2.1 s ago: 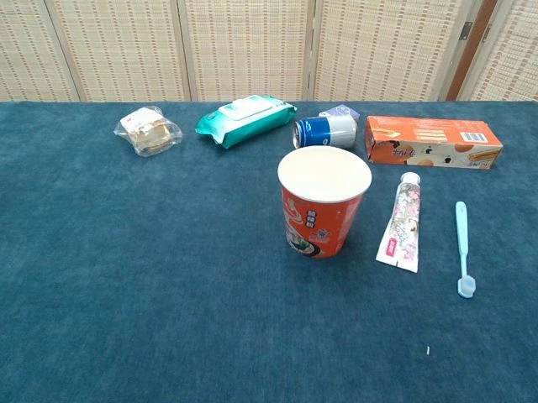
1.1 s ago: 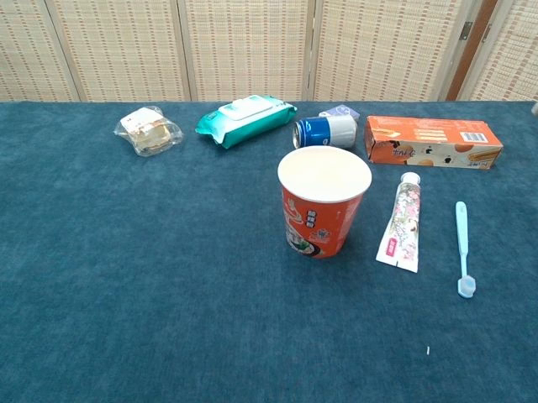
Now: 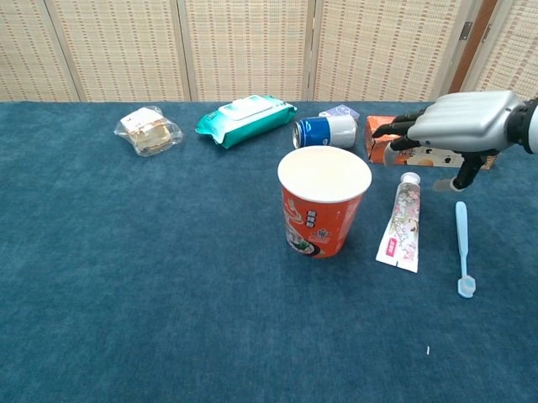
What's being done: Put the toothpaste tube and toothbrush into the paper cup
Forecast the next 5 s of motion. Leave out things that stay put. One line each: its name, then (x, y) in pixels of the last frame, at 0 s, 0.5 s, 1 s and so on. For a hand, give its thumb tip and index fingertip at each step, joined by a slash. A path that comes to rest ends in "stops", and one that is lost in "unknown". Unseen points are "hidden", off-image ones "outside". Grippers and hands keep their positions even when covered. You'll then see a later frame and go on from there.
floral toothpaste tube: (403, 224) (403, 224) (403, 224) (402, 224) (398, 223) (401, 210) (407, 190) (408, 162) (400, 127) (384, 86) (366, 86)
five-fingered robot hand: (434, 186)/(388, 165) (444, 222)/(378, 181) (427, 236)/(373, 201) (419, 235)/(379, 209) (410, 233)/(385, 215) (411, 220)/(392, 202) (416, 203)/(396, 184) (415, 179)/(396, 159) (403, 147)/(387, 126) (384, 110)/(370, 88) (365, 116)/(347, 92)

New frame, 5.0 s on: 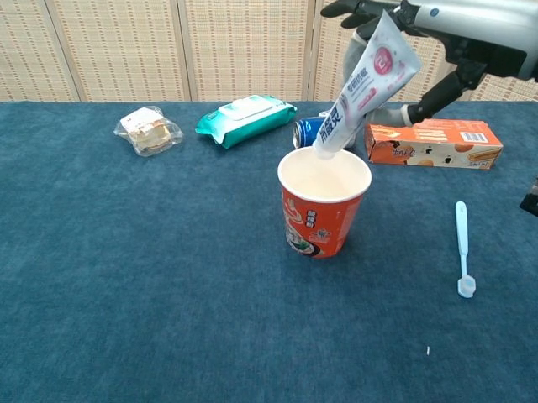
floral toothpaste tube: (366, 86) (350, 122) (339, 149) (334, 151) (331, 157) (335, 164) (335, 169) (333, 166) stops
five-fingered robot hand: (365, 116)/(347, 92) (351, 147)/(333, 124) (340, 170)/(324, 149) (334, 171)/(320, 151) (330, 176)/(318, 155) (334, 185)/(321, 163) (337, 190)/(325, 165) (337, 185)/(323, 158) (338, 181)/(317, 148) (341, 175)/(314, 134) (346, 164)/(314, 110)

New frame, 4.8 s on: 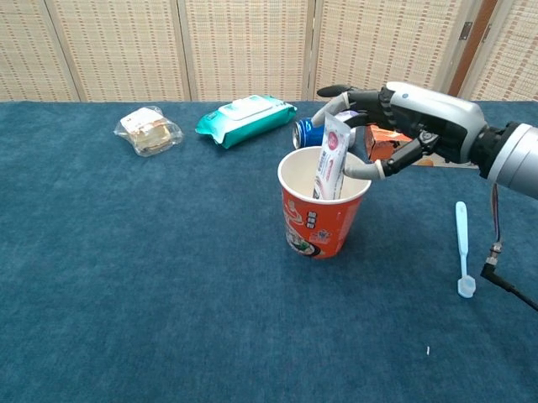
five-fingered robot hand: (343, 170)/(313, 123) (350, 154)/(315, 91) (366, 136)/(326, 58) (409, 128)/(359, 46) (485, 134)/(434, 82) (514, 184)/(467, 147) (525, 224)/(482, 198) (517, 249)/(475, 228) (495, 250)/(459, 235) (489, 254)/(452, 237) (486, 257)/(452, 241)

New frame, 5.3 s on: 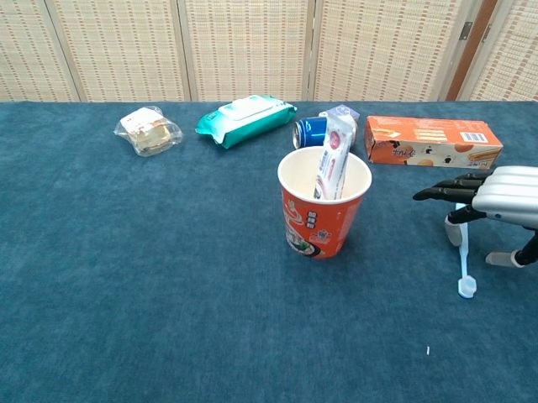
light blue toothbrush: (464, 250) (464, 250) (464, 251) (465, 250) (466, 244) (465, 237) (459, 225) (440, 196) (414, 150) (398, 122) (381, 116)
five-fingered robot hand: (486, 259)/(457, 245) (480, 259)/(453, 247) (473, 261)/(454, 249) (467, 259)/(458, 251) (465, 255)/(458, 247) (464, 247)/(459, 239) (460, 232)/(455, 224) (443, 204)/(437, 195) (415, 165)/(407, 151) (398, 137)/(387, 127) (382, 132)/(369, 123)

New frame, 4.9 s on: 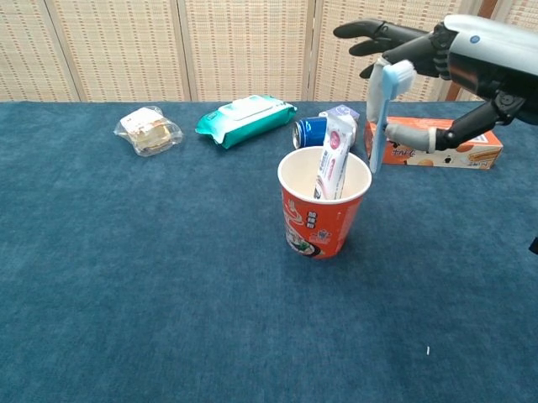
light blue toothbrush: (384, 114) (368, 124) (354, 130) (349, 141) (355, 149) (348, 172) (330, 203) stops
five-fingered robot hand: (385, 130)/(372, 122) (369, 138)/(356, 130) (355, 142)/(344, 135) (352, 147)/(340, 139) (357, 153)/(346, 146) (362, 156)/(348, 144) (368, 156)/(346, 138) (384, 142)/(360, 121) (428, 120)/(394, 82) outside outside

